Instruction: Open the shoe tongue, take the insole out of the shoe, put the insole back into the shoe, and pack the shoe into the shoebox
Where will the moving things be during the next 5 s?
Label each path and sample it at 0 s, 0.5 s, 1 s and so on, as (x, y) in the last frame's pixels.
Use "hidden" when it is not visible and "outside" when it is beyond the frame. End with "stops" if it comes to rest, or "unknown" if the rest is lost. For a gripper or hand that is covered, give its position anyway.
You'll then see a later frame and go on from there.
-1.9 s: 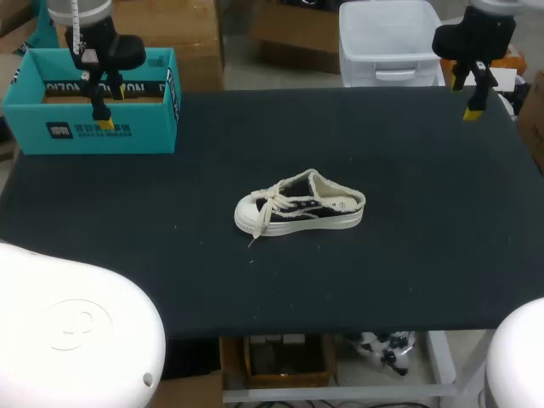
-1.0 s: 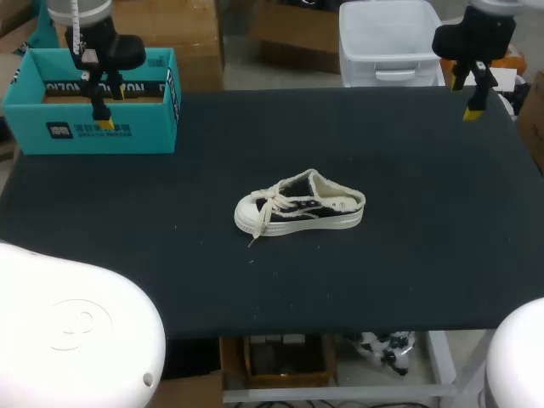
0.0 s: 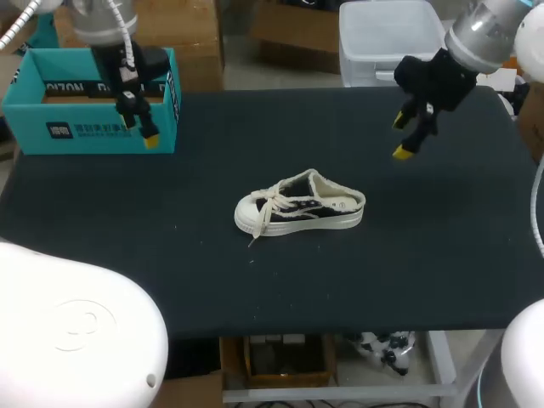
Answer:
robot's left gripper: (142, 130) (147, 131) (185, 156) (202, 170) (210, 173) (215, 177) (227, 176) (266, 180) (296, 173) (305, 181) (297, 184)
robot's right gripper: (401, 137) (402, 144) (381, 173) (368, 195) (358, 204) (347, 209) (347, 208) (344, 211) stops

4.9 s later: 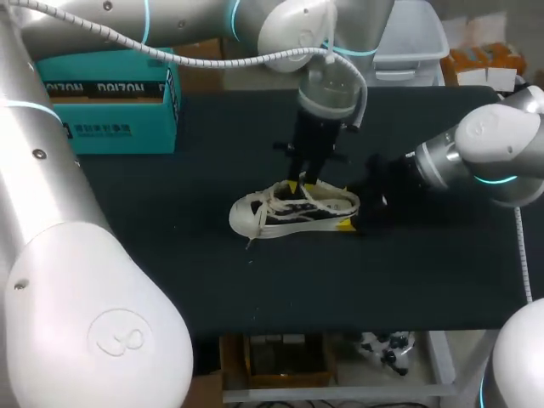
robot's left gripper: (298, 184) (274, 181) (251, 185) (255, 171) (260, 162) (275, 158) (302, 168) (300, 201) (297, 212) (303, 216) (304, 218)

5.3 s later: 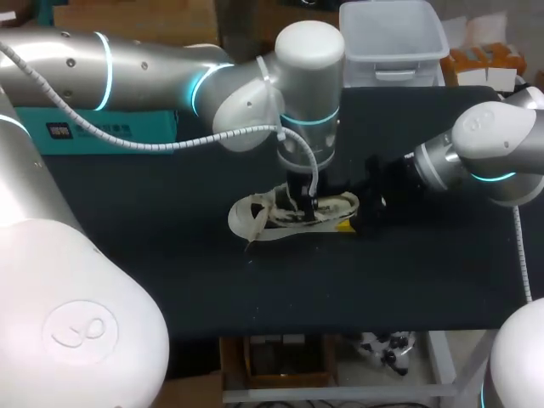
blue and white insole: (298, 212) (298, 212) (298, 211) (298, 209) (299, 206) (300, 201) (306, 192) (314, 181) (297, 156) (259, 150) (209, 166)
robot's left gripper: (304, 217) (303, 214) (305, 203) (311, 197) (309, 194) (309, 189) (317, 185) (324, 169) (305, 145) (267, 137) (203, 152)
robot's right gripper: (342, 212) (342, 212) (342, 211) (343, 211) (342, 211) (342, 212) (342, 212) (345, 211) (367, 195) (356, 168) (325, 168)

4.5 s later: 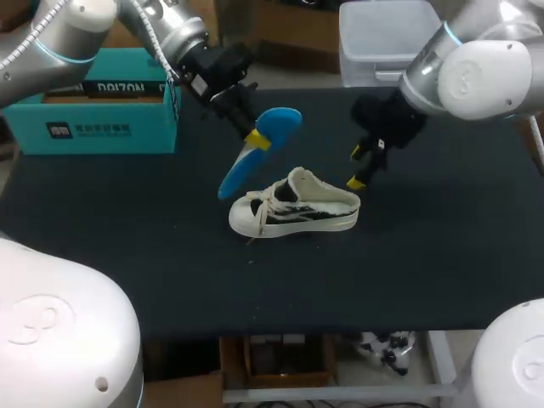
black and white canvas shoe: (293, 208) (293, 208) (293, 208) (294, 209) (292, 207) (287, 207) (281, 215) (288, 215) stops
blue and white insole: (259, 150) (209, 166) (175, 179) (169, 184) (174, 178) (186, 166) (198, 157) (200, 155) (200, 154) (201, 156) (210, 168)
robot's left gripper: (267, 137) (203, 152) (179, 165) (174, 170) (181, 166) (196, 149) (208, 143) (210, 142) (207, 140) (210, 138) (216, 159)
robot's right gripper: (356, 168) (325, 168) (308, 176) (300, 181) (303, 183) (303, 178) (299, 190) (305, 193) (308, 189) (315, 183) (325, 185)

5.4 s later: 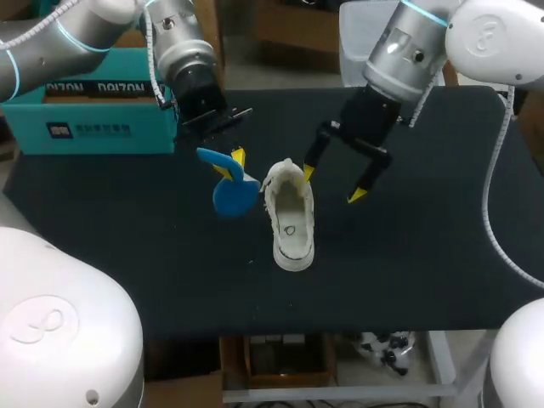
blue and white insole: (232, 182) (255, 182) (266, 180) (275, 193) (285, 209) (283, 207) (282, 207) (285, 193) (290, 202) (295, 211) (298, 215)
robot's left gripper: (237, 167) (259, 164) (270, 156) (267, 163) (283, 191) (282, 189) (282, 192) (273, 180) (250, 154) (234, 133) (233, 134)
robot's right gripper: (333, 187) (318, 195) (324, 196) (326, 197) (312, 211) (305, 215) (302, 213) (305, 213) (308, 214) (309, 213) (311, 211)

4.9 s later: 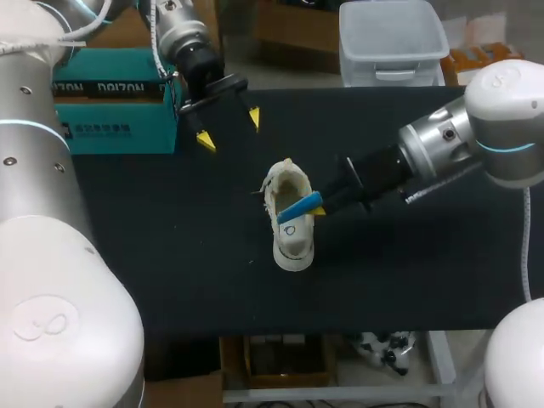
blue and white insole: (298, 216) (299, 211) (298, 213) (290, 223) (283, 233) (286, 236) (287, 229) (287, 224) (290, 226) (288, 223) (286, 224)
robot's left gripper: (235, 132) (233, 160) (242, 175) (246, 187) (258, 199) (262, 212) (272, 214) (277, 211) (281, 210) (280, 205) (275, 206)
robot's right gripper: (311, 211) (312, 207) (310, 206) (291, 219) (296, 228) (307, 227) (305, 216) (302, 216) (298, 218) (299, 224) (299, 224)

